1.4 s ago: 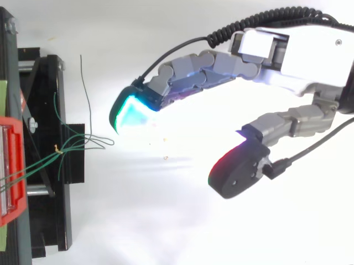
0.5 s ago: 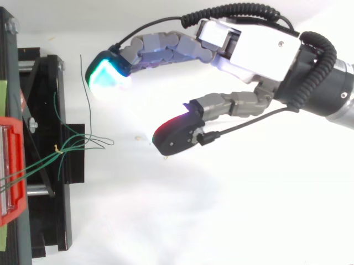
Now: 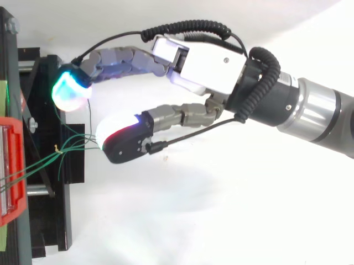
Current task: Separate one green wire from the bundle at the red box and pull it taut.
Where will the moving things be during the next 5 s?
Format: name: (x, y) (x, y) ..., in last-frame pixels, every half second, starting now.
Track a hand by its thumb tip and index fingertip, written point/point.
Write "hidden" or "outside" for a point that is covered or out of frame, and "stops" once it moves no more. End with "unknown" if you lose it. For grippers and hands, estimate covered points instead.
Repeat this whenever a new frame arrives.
green wire bundle: (60, 150) (69, 168) (78, 185) (88, 198) (97, 200) (97, 200) (95, 195) (93, 191) (92, 187) (92, 183) (93, 180)
single green wire: (69, 138) (78, 158) (87, 178) (96, 192) (101, 193) (101, 193) (100, 187) (99, 182) (99, 177) (100, 173) (102, 169)
robot hand: (100, 146)/(61, 110) (95, 184)/(63, 148) (90, 222)/(65, 186) (85, 245)/(72, 215) (77, 246)/(80, 222) (70, 241)/(77, 222) (65, 232)/(74, 218) (60, 222)/(71, 215) (60, 216)/(72, 210) (62, 211)/(75, 205) (64, 206)/(78, 200)

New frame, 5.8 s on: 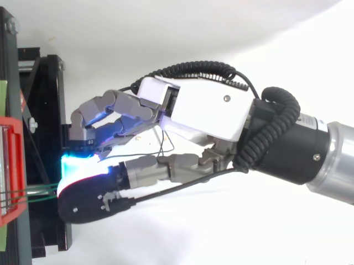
green wire bundle: (92, 172) (90, 169) (91, 173) (93, 178) (93, 181) (90, 180) (73, 168) (67, 171) (67, 170) (69, 165) (66, 166)
single green wire: (102, 159) (101, 156) (102, 160) (103, 164) (104, 167) (104, 169) (103, 163) (102, 163) (102, 163) (103, 168) (102, 172)
robot hand: (58, 196)/(75, 192) (60, 191)/(77, 189) (63, 198)/(78, 191) (66, 204)/(80, 193) (71, 212)/(81, 194) (87, 222)/(83, 196) (66, 198)/(81, 187) (63, 182)/(81, 185) (64, 181)/(81, 184) (81, 179)/(93, 182) (84, 185)/(93, 187)

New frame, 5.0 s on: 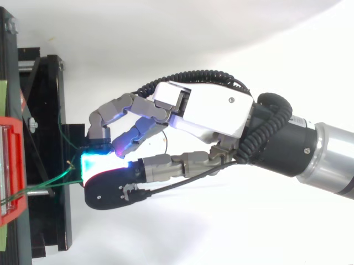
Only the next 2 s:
green wire bundle: (66, 166) (69, 178) stops
robot hand: (84, 185)/(93, 187) (102, 184)/(109, 184) stops

